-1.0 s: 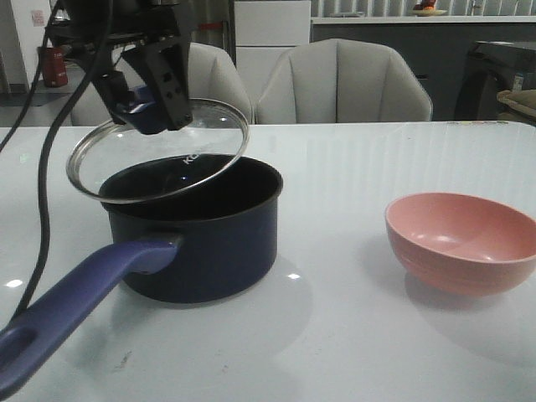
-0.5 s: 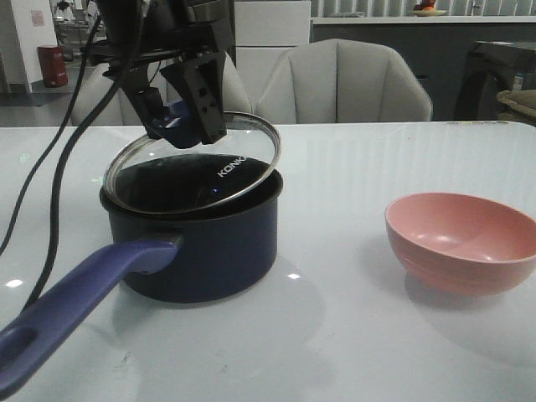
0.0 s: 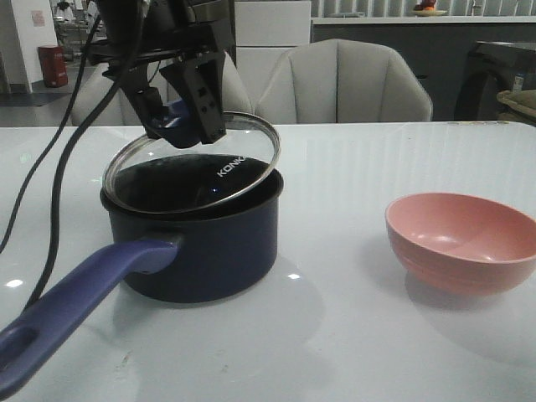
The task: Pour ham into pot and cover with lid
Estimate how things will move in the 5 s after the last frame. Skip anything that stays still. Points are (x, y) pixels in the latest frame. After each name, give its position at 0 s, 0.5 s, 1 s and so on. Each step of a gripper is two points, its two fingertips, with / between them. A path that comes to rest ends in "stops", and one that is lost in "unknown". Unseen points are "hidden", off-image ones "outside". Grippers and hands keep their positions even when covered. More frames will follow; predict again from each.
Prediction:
glass lid with blue knob: (192, 160) (183, 161) (179, 174) (182, 178) stops
black robot gripper: (156, 135)/(214, 138) (149, 134)/(208, 138) (146, 142)/(206, 146) (147, 134)/(212, 138) (61, 93)/(115, 98) (0, 67)/(45, 73) outside outside outside outside outside

